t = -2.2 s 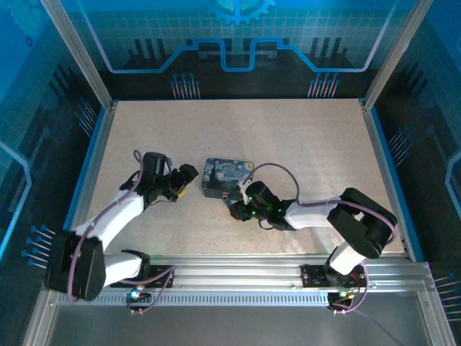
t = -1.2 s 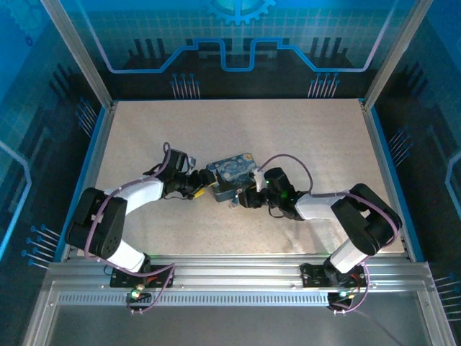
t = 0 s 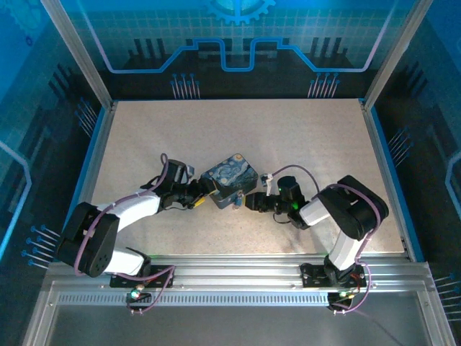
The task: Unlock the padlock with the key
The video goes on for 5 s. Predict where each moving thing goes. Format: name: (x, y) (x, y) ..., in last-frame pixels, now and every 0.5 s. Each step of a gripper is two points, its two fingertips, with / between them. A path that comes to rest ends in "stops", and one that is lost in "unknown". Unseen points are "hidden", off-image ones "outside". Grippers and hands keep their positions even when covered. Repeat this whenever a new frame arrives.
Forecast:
small blue padlock with key: (238, 202) (238, 202) (238, 202) (238, 203) (240, 203) (241, 202) (242, 200) (243, 198) (247, 198) (252, 199) (254, 208)
robot's left gripper: (204, 199)/(215, 190) (205, 199)/(215, 190) (205, 199)/(215, 190) (205, 199)/(215, 190) (205, 203)/(216, 195) (206, 205)/(218, 197) (207, 205)/(219, 197) (208, 206)/(220, 198) (209, 206)/(220, 198) (209, 205)/(220, 197) (203, 193)/(214, 184)
robot's right gripper: (243, 199)/(248, 199) (241, 198)/(245, 198) (239, 198)/(242, 198) (241, 198)/(242, 199) (244, 198)/(244, 198) (245, 198)/(245, 198) (246, 196)/(246, 197) (247, 194)/(247, 194) (249, 193)/(249, 193) (256, 192)/(256, 193) (258, 204)/(258, 204)

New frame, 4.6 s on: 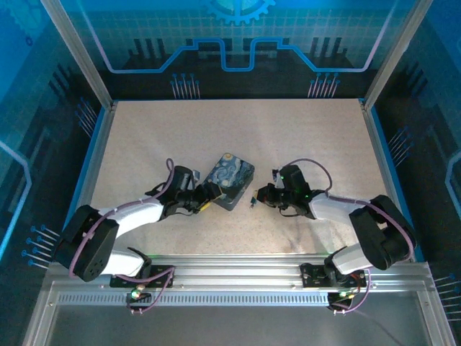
Starry Night tin box: (228, 181) (224, 173) (219, 167) stops
small blue padlock with key: (254, 200) (254, 210) (255, 219) (256, 221) stops
robot's left gripper: (209, 203)/(220, 194) (202, 190)/(213, 182) (194, 187)/(207, 178) (183, 183)/(197, 174) (173, 186)/(189, 176) (162, 188)/(182, 177) (140, 187)/(165, 177) (135, 186)/(162, 181) (135, 184)/(161, 178) (140, 181)/(165, 176) (144, 174)/(169, 171)
robot's right gripper: (257, 196)/(257, 196) (258, 206)/(258, 206) (257, 215)/(257, 215) (256, 215)/(257, 216) (260, 213)/(265, 214) (273, 201)/(286, 202) (292, 183)/(314, 187) (304, 173)/(329, 174) (302, 169)/(326, 168) (298, 166)/(322, 161) (297, 159)/(320, 155)

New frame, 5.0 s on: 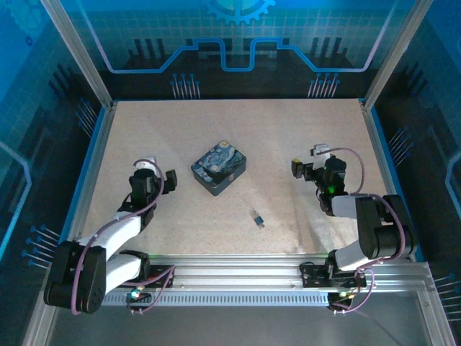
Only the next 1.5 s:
robot's left gripper: (143, 175)/(168, 172) (148, 165)/(173, 164) (152, 166)/(177, 166) (147, 161)/(171, 160)

